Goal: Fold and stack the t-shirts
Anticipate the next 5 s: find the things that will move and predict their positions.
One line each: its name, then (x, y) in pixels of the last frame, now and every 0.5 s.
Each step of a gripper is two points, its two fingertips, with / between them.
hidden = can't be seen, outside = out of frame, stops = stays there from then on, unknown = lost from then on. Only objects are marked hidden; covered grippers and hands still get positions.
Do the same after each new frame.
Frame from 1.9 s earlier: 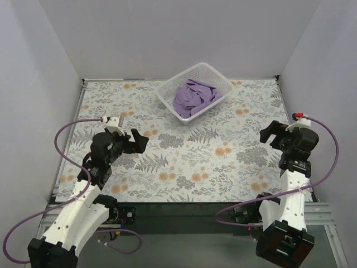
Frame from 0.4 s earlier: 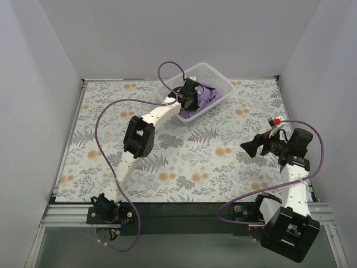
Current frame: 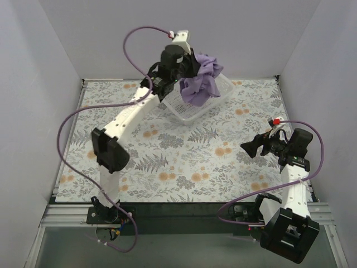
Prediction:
purple t-shirt: (201, 80) (185, 101) (179, 167) stops
white plastic basket: (195, 93) (195, 93) (195, 93) (203, 93) (211, 92) (219, 92) (262, 102) (271, 101) stops
robot's left gripper: (198, 66)/(200, 66) (174, 84)/(176, 85) (161, 136)/(177, 142) (134, 146)/(154, 152) (126, 141)/(147, 145) (125, 141)/(146, 145) (126, 141)/(146, 145) (127, 141)/(148, 146) (133, 143)/(153, 148) (150, 154)/(166, 156) (157, 162)/(172, 159)
robot's right gripper: (241, 144)/(255, 136) (242, 144)/(256, 135) (237, 148)/(248, 136) (211, 126)/(208, 108) (203, 121)/(200, 111) (208, 112)/(208, 110) (233, 104)/(234, 103) (239, 93)/(250, 91) (231, 92)/(247, 82) (217, 142)/(223, 123) (223, 163)/(229, 146)

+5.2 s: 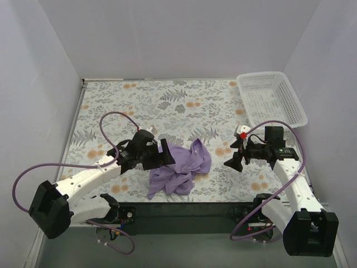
purple t-shirt: (178, 167) (178, 167) (178, 167) (178, 167) (178, 167) (178, 167) (179, 166) (185, 147) (191, 137) (191, 143) (188, 148)
robot's left gripper: (160, 166)/(175, 162) (180, 162)/(194, 164) (184, 155)/(196, 159) (190, 148)/(199, 153) (194, 138)/(203, 142) (193, 138)/(199, 142) (197, 137)/(199, 138) (193, 91)/(194, 91) (196, 91)/(197, 91) (190, 100)/(192, 100) (185, 115)/(186, 116)
robot's right gripper: (224, 163)/(230, 147) (224, 163)/(230, 147) (225, 161)/(232, 146) (226, 161)/(232, 145) (226, 161)/(233, 145) (226, 161)/(233, 145) (227, 160)/(234, 145) (228, 157)/(234, 141) (214, 139)/(218, 121) (216, 144)/(222, 126) (209, 138)/(211, 125)

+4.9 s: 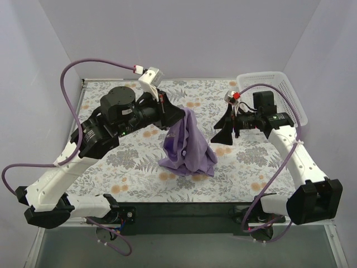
purple t-shirt: (188, 147) (186, 153) (193, 144) (219, 103) (220, 123) (172, 132) (163, 136) (165, 136) (173, 129) (192, 118) (201, 123)
robot's left gripper: (186, 112)/(187, 112) (180, 126)/(182, 127) (176, 129)/(177, 130) (178, 101)/(179, 102) (158, 116)/(158, 117) (134, 112)/(135, 111) (129, 116)/(130, 115) (130, 120)/(132, 119) (123, 117)/(124, 116) (111, 88)/(122, 79) (136, 128)/(145, 123)
robot's right gripper: (210, 140)/(213, 127) (196, 146)/(194, 133) (196, 135)/(196, 135) (248, 73)/(248, 73) (248, 76)/(248, 76) (187, 84)/(198, 73) (194, 151)/(199, 139) (193, 150)/(196, 145) (206, 110)/(206, 110) (225, 97)/(239, 89) (211, 148)/(215, 134)

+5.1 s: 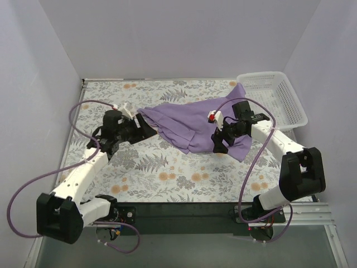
purple t-shirt: (203, 124) (203, 124) (203, 124) (203, 124) (203, 124) (203, 124) (200, 125) (196, 127) (193, 129) (190, 132) (162, 142)
robot's left gripper: (147, 136)/(157, 132) (173, 137)/(182, 131) (182, 139)/(190, 134) (183, 138)/(188, 135) (182, 136)/(183, 135) (159, 120)/(160, 120) (135, 137)/(136, 136) (129, 141)/(130, 140) (124, 140)/(125, 139) (122, 142)/(123, 141) (82, 121)/(82, 120)
robot's right gripper: (213, 151)/(217, 139) (224, 157)/(232, 147) (224, 157)/(232, 147) (224, 157)/(232, 147) (225, 157)/(233, 147) (235, 159)/(243, 146) (233, 168)/(237, 158) (235, 160)/(239, 153) (232, 157)/(236, 148) (229, 162)/(230, 161) (236, 115)/(236, 115)

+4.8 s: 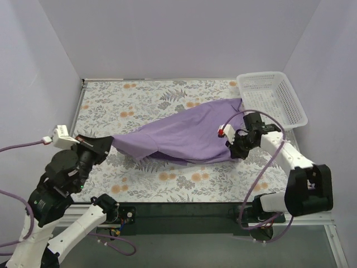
purple t-shirt: (187, 135) (134, 150) (170, 145) (191, 159) (180, 142) (177, 138) (177, 138) (177, 138) (177, 138) (177, 138) (177, 143)
robot's left gripper: (111, 136)/(112, 135) (47, 113)/(47, 112) (22, 108)/(22, 109) (59, 83)/(60, 82) (109, 88)/(111, 86) (112, 94)/(122, 80) (137, 159)/(146, 149) (151, 184)/(161, 178) (163, 196)/(177, 197) (163, 194)/(174, 197) (170, 196)/(171, 197)
robot's right gripper: (231, 157)/(231, 157) (248, 98)/(248, 98) (317, 74)/(317, 74) (278, 60)/(278, 60) (227, 73)/(228, 72) (221, 99)/(231, 84) (219, 164)/(223, 149) (224, 161)/(229, 147) (226, 160)/(232, 146) (225, 160)/(232, 146) (230, 159)/(237, 145)

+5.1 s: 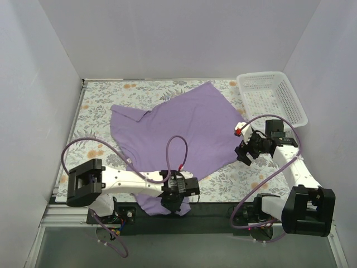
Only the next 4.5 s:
purple t-shirt: (177, 145) (180, 167) stops
robot's left gripper: (171, 210)/(173, 211) (163, 236)/(174, 241) (141, 156)/(156, 147) (103, 129)/(108, 120) (103, 126)/(107, 122) (105, 128)/(109, 124) (111, 125)/(111, 124) (115, 121)/(115, 120) (119, 108)/(118, 102) (104, 110)/(106, 106)
robot's right gripper: (237, 158)/(245, 144) (243, 165)/(248, 151) (229, 157)/(233, 145) (227, 152)/(235, 140) (227, 149)/(236, 137) stops

